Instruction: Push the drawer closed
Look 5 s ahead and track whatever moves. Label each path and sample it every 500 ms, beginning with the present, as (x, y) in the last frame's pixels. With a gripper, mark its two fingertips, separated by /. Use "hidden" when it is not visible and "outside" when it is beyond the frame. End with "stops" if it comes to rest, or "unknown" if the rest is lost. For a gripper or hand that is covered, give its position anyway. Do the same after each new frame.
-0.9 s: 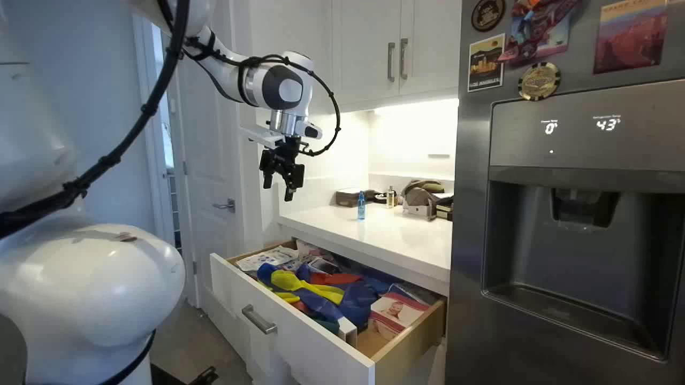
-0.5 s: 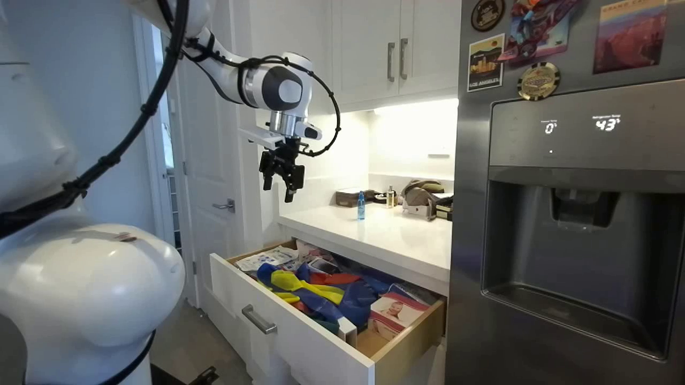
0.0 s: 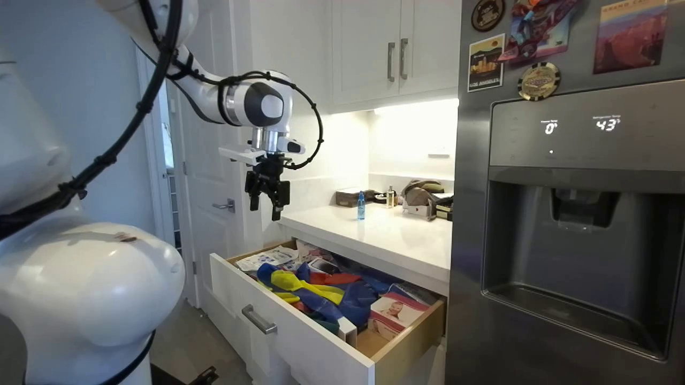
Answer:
white drawer with metal handle: (319, 312) (319, 312) (319, 312) (319, 312) (319, 312) (319, 312) (319, 312) (325, 311) (339, 307) (346, 305) (350, 304)
gripper: (276, 220)/(256, 211) (254, 240)/(234, 229) (236, 223)/(218, 213) (226, 249)/(212, 241) (220, 275)/(212, 268) (224, 282)/(224, 281) (238, 296)/(237, 296) (256, 307)/(256, 307) (274, 296)/(274, 296) (280, 281)/(280, 281) (289, 278)/(288, 278)

